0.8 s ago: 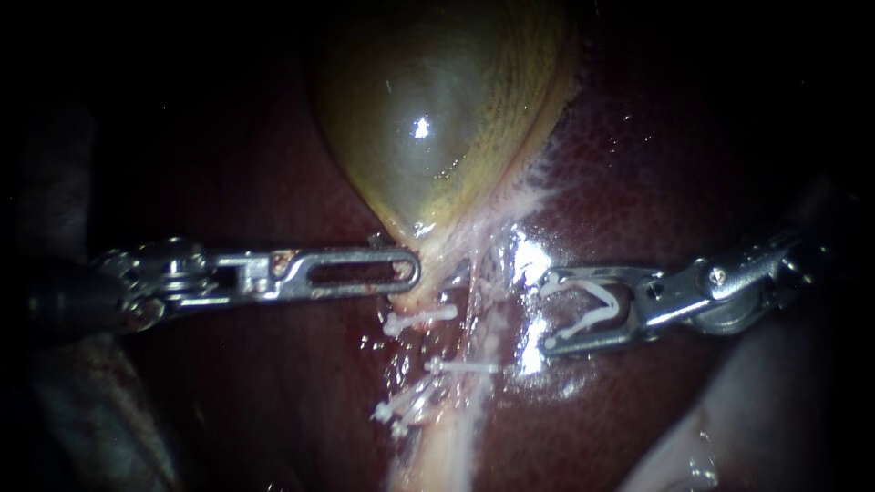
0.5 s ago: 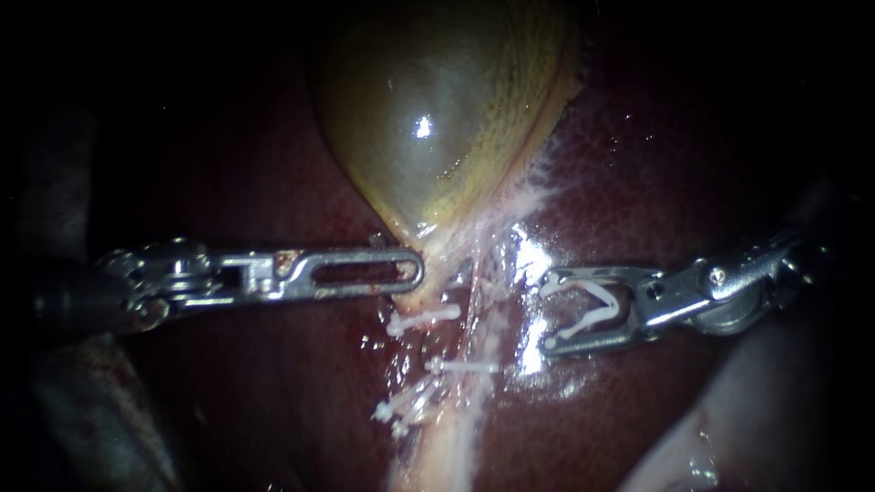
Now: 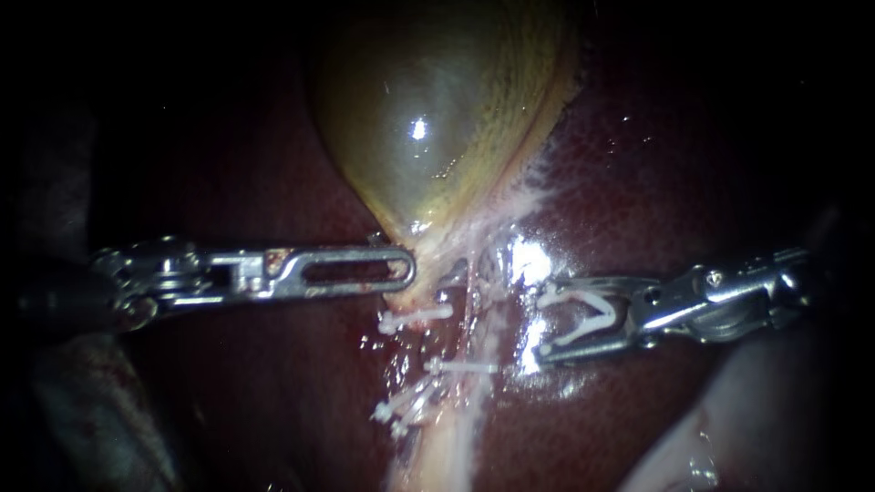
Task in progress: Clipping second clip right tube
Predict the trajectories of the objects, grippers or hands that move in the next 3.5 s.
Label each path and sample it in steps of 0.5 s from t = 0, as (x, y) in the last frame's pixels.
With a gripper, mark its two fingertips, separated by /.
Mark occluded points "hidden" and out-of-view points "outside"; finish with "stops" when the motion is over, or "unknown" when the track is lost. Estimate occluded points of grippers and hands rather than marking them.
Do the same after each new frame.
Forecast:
yellow-green gallbladder: (435, 116) (428, 118) (422, 121) stops
white surgical clip: (580, 317) (542, 333) (509, 347) (491, 350) (480, 347) (468, 348) (457, 349) (447, 350)
left gripper: (413, 267)/(410, 275) (390, 264)/(387, 273) (371, 263)/(368, 273) (365, 267)/(362, 276) stops
right gripper: (541, 288)/(535, 359) (511, 308)/(497, 366) (483, 325)/(464, 372) (466, 329)/(448, 376) (456, 328)/(438, 372) (445, 333)/(425, 368) (434, 338)/(413, 364) (425, 342)/(403, 361)

